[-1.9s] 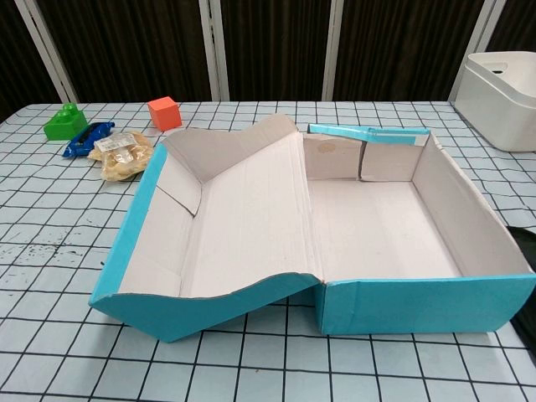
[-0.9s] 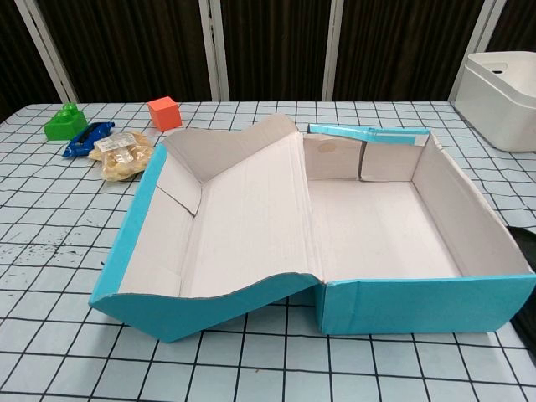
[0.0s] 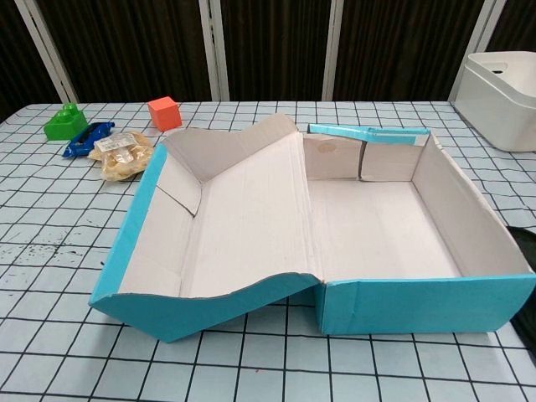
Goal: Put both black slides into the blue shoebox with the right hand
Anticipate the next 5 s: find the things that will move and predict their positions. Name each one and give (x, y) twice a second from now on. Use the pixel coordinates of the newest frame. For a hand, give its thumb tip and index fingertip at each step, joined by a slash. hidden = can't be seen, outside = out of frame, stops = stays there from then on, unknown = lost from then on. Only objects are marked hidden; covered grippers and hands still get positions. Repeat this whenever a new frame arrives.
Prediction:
black slide: (531, 293) (531, 293) (531, 293) (531, 295) (530, 293) (528, 286) (528, 283) (524, 265) (519, 235) (504, 196) (458, 173)
right robot hand: outside outside outside outside (534, 272)/(513, 234) (534, 270)/(506, 226) (534, 265)/(508, 226) (534, 250)/(518, 211) (534, 220)/(521, 177) (524, 173)/(495, 116) (471, 139)/(446, 73)

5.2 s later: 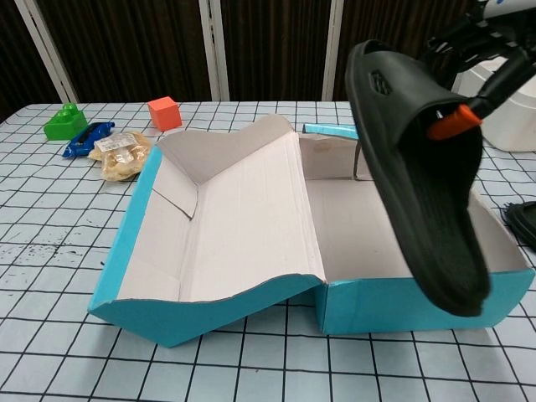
blue shoebox: (308, 229) (308, 229) (308, 229) (307, 236) (304, 245) (303, 251) (306, 250) (307, 259) (306, 269) (315, 256) (333, 225)
black slide: (422, 173) (355, 152) (346, 169) (342, 199) (335, 216) (333, 226) (339, 228) (349, 237) (352, 245) (357, 232) (366, 205)
right robot hand: (428, 134)/(418, 71) (365, 128)/(373, 73) (357, 147)/(361, 94) (354, 182)/(352, 129) (347, 204)/(345, 151) (347, 221)/(345, 165) (354, 232)/(349, 171) (363, 243)/(354, 180) (366, 249)/(355, 186) (372, 239)/(364, 178) (383, 219)/(381, 164)

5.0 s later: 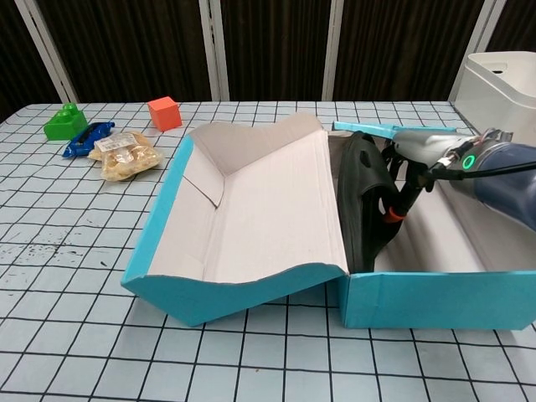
right robot hand: (383, 219)/(381, 164) (387, 218)/(382, 159) (398, 216)/(383, 144) (417, 194)/(399, 124) (425, 156)/(410, 100) (413, 107)/(405, 76) outside outside outside outside outside

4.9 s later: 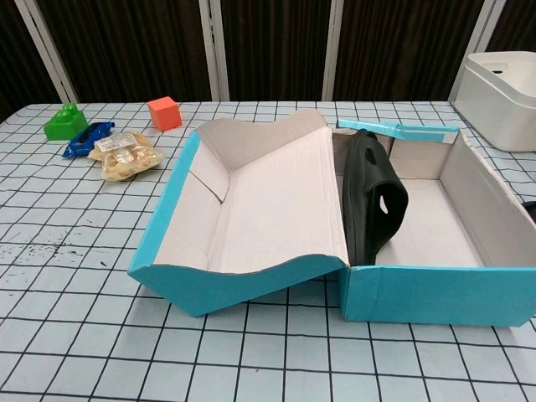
black slide: (531, 228) (531, 224) (530, 221) (531, 223) (534, 211) hidden hidden (452, 82) (382, 133) (404, 158) (422, 185)
right robot hand: outside outside outside outside outside outside outside outside (403, 169)/(413, 97) (426, 194)/(433, 124) (450, 225)/(449, 152)

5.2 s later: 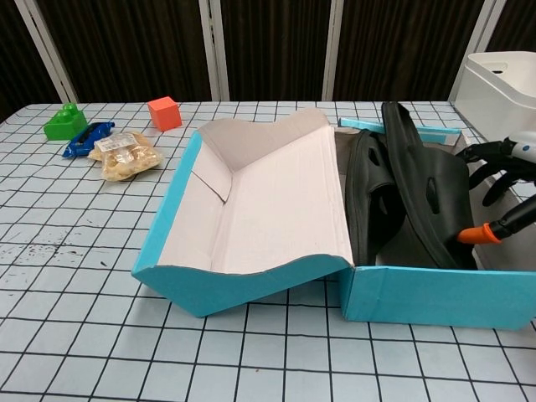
blue shoebox: (340, 221) (356, 222) (364, 225) (363, 225) (364, 225) (363, 224) (363, 224) (363, 224) (364, 225) (368, 230) (371, 235)
black slide: (373, 202) (388, 200) (396, 203) (396, 206) (399, 205) (398, 205) (398, 205) (398, 205) (398, 205) (401, 211) (401, 217)
black slide: (430, 196) (446, 200) (456, 207) (456, 204) (468, 205) (468, 205) (468, 205) (468, 205) (470, 209) (480, 227) (488, 242)
right robot hand: (459, 237)/(455, 163) (478, 254)/(471, 179) (489, 264)/(477, 182) (499, 245)/(469, 158) (534, 245)/(494, 164) (534, 199)/(487, 128) (464, 85)/(449, 52) (431, 56)/(427, 50) (416, 94)/(401, 98) (425, 116)/(405, 118) (433, 114)/(412, 114)

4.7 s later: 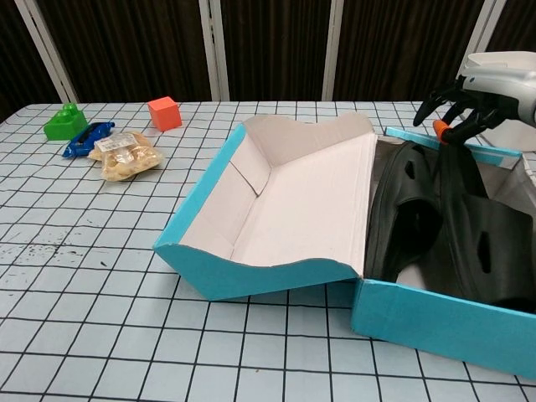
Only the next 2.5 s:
black slide: (485, 237) (490, 245) (490, 245) (490, 252) (485, 254) (484, 255)
right robot hand: (435, 123)/(415, 125) (432, 107)/(410, 107) (467, 106)/(454, 126) (451, 164)/(441, 176) (445, 165)/(437, 181) (501, 139)/(474, 96)

